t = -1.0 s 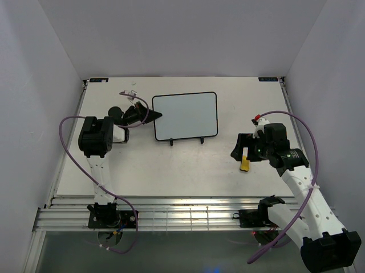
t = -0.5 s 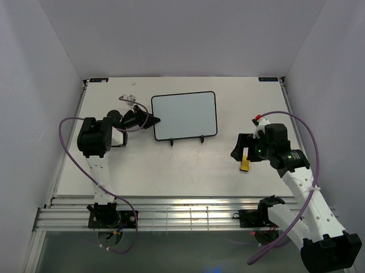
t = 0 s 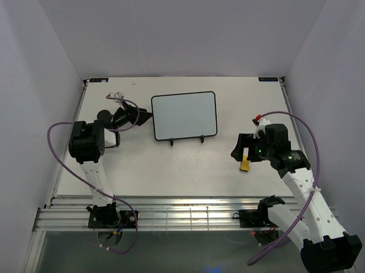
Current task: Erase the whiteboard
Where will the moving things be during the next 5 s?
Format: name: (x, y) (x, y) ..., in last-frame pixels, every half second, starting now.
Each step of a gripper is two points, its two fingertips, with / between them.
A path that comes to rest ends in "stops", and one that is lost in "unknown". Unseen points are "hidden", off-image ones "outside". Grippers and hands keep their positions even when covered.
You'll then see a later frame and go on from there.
yellow bone-shaped eraser: (245, 163) (245, 163) (245, 163) (245, 163) (245, 163) (245, 163) (244, 163) (205, 137) hidden hidden hidden
robot's left gripper: (146, 110)/(152, 113) (124, 92)/(136, 93) (113, 117)/(124, 106) (122, 146)/(136, 139) (126, 148)/(140, 142) (118, 146)/(133, 139) stops
robot's right gripper: (232, 153)/(248, 153) (235, 152)/(252, 152) (239, 160)/(257, 164) (240, 165)/(254, 167) (238, 160)/(253, 163) (239, 161)/(252, 163) (242, 161)/(247, 162) (207, 136)/(213, 134) (167, 115)/(172, 112) (160, 111)/(165, 108) (161, 116)/(165, 112)

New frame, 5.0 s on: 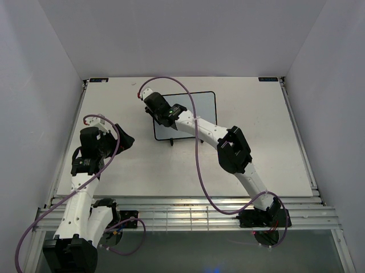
yellow bone-shaped eraser: hidden hidden hidden hidden hidden hidden (222, 130) (236, 154) stops
robot's left gripper: (118, 146)/(133, 139) (118, 146)/(133, 139) (118, 146)/(133, 139) (118, 145)/(133, 138) (118, 145)/(133, 138) (117, 145)/(133, 138) (117, 145)/(132, 138) (117, 146)/(132, 139) (113, 141)/(129, 133) (112, 134)/(130, 129) (107, 136)/(127, 132)
robot's right gripper: (161, 116)/(165, 112) (162, 115)/(167, 112) (163, 111)/(168, 108) (161, 113)/(165, 110) (159, 116)/(164, 113) (174, 116)/(179, 114) (220, 129)/(225, 128) (230, 153)/(240, 154) (233, 147)/(248, 147) (247, 138)/(268, 139) (257, 145)/(279, 146)

